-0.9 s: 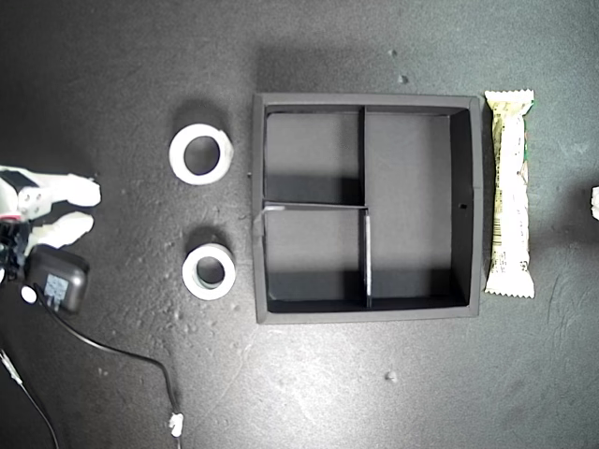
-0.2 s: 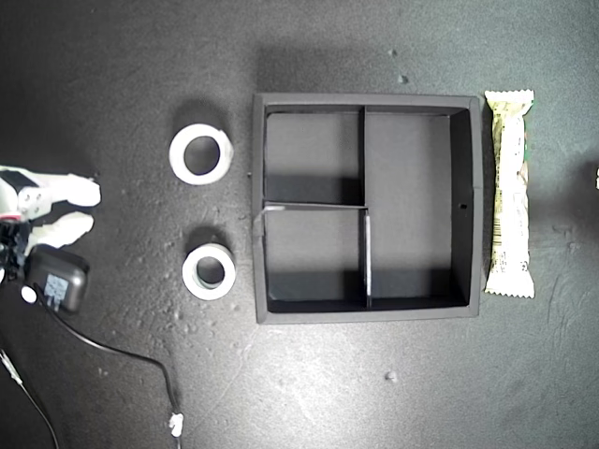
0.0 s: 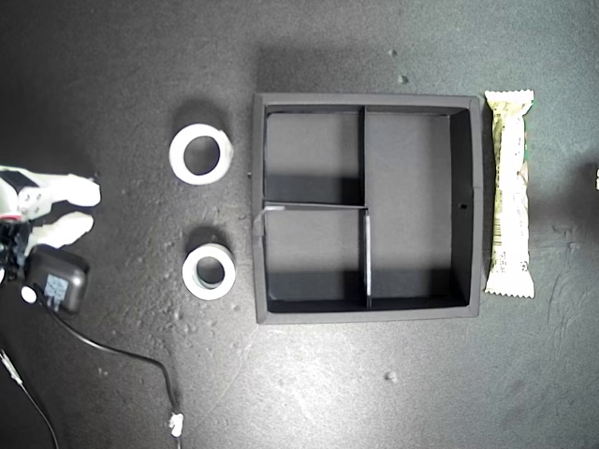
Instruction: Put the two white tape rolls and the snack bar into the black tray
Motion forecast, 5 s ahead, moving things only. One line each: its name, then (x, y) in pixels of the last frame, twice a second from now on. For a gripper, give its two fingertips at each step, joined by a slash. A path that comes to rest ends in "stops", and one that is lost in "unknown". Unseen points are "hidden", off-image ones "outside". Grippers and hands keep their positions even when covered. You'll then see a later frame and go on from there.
larger white tape roll: (201, 153) (201, 153) (201, 153) (201, 153) (199, 154) (188, 157) (184, 152) (267, 150) (304, 147) (310, 144) (311, 142)
robot's left gripper: (73, 221)/(75, 212) (128, 213)/(128, 212) (161, 219)/(162, 209) (177, 216)/(191, 191) (172, 195)/(188, 167) (162, 187)/(169, 174) (175, 178)/(176, 175) (247, 176)/(249, 173) (292, 170)/(293, 168) (285, 171)/(288, 166) (279, 173)/(294, 148)
robot's right gripper: (595, 182)/(595, 182) (562, 183)/(562, 183) (556, 196)/(557, 196) (550, 232)/(552, 216) (557, 293)/(557, 276) (568, 230)/(571, 200) (589, 211)/(595, 167) (547, 228)/(514, 205) (536, 219)/(499, 194) (531, 218)/(493, 192) (523, 194)/(497, 171)

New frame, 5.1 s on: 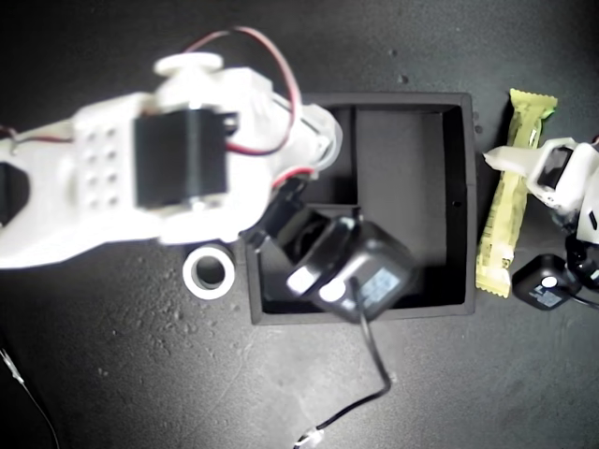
smaller white tape roll: (209, 271) (209, 271) (209, 271) (209, 271) (209, 271) (206, 270) (200, 266) (224, 260) (288, 269) (289, 274) (290, 278)
yellow wrapped snack bar: (514, 193) (540, 199) (554, 205) (481, 221) (434, 211) (430, 201) (420, 190) (391, 194) stops
robot's left gripper: (279, 177)/(295, 151) (157, 265)/(167, 249) (154, 292)/(165, 278) (192, 324)/(205, 310) (188, 301)/(201, 283) (192, 295)/(203, 278) (186, 285)/(188, 282) (222, 279)/(224, 276) (270, 284)/(276, 278) (215, 290)/(225, 276) (81, 238)/(82, 237)
robot's right gripper: (520, 188)/(498, 168) (540, 189)/(537, 186) (544, 195)/(544, 190) (448, 211)/(445, 211) (408, 206)/(405, 207) (408, 191)/(405, 191) (411, 169)/(399, 168) (452, 162)/(441, 156) (533, 163)/(533, 163) (569, 160)/(568, 159) outside

